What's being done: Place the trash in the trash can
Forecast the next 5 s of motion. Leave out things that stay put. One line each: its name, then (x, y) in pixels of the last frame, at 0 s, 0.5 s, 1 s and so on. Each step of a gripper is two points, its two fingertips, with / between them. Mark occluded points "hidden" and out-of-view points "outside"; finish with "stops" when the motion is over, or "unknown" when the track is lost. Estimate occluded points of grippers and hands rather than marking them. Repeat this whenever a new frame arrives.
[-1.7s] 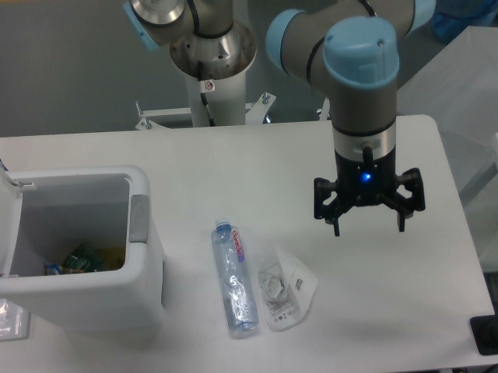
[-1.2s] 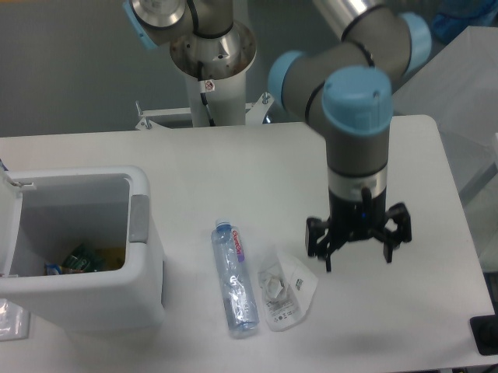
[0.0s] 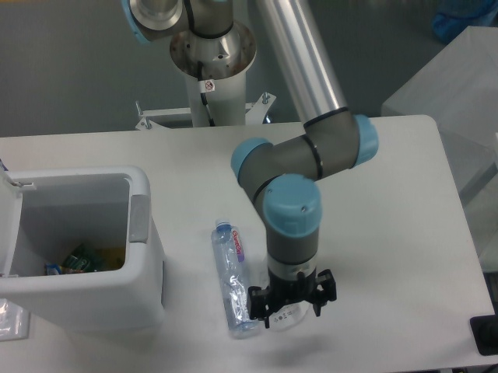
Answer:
clear plastic bottle: (235, 280) (235, 280) (235, 280) (235, 280) (235, 280) (235, 280) (235, 280) (235, 280) (239, 283) (256, 287) (263, 284)
gripper: (316, 313)/(270, 324) (291, 320)/(245, 329) (270, 317)/(225, 323) (265, 318)/(221, 323) (265, 320)/(222, 325) (263, 320)/(224, 325) (259, 321)/(227, 324) (258, 321)/(230, 324) (259, 322)/(232, 325) (273, 338)/(241, 341) (336, 335)/(292, 336)

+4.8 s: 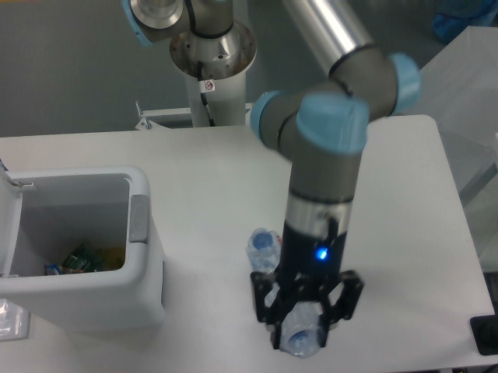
clear plastic bottle: (283, 291) (222, 271) (162, 250) (101, 236) (71, 241) (65, 242) (87, 237) (104, 232) stops
gripper: (319, 343)/(280, 344) (326, 301)/(274, 301) (205, 274)/(148, 268) (96, 285)/(41, 273) (60, 301)/(9, 287) (59, 294)/(7, 278) (72, 285)/(5, 266) (135, 273)/(58, 259) (330, 258)/(269, 265) (358, 260)/(305, 262) (331, 273)/(284, 272)

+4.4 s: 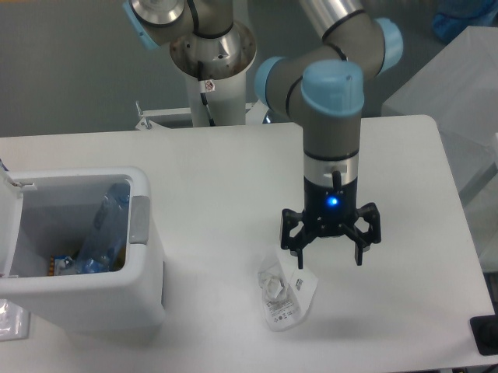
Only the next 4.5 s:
white plastic wrapper: (286, 290) (286, 290) (286, 290) (286, 293) (286, 305) (247, 304) (157, 277) (45, 232) (48, 240) (50, 249)
gripper: (358, 260)/(305, 263) (334, 273)/(287, 272) (309, 277)/(266, 273) (299, 282)/(275, 280) (295, 288)/(292, 287) (290, 304)/(286, 304) (176, 251)/(169, 250) (65, 209)/(58, 208) (62, 216)/(49, 212) (91, 216)/(27, 194)

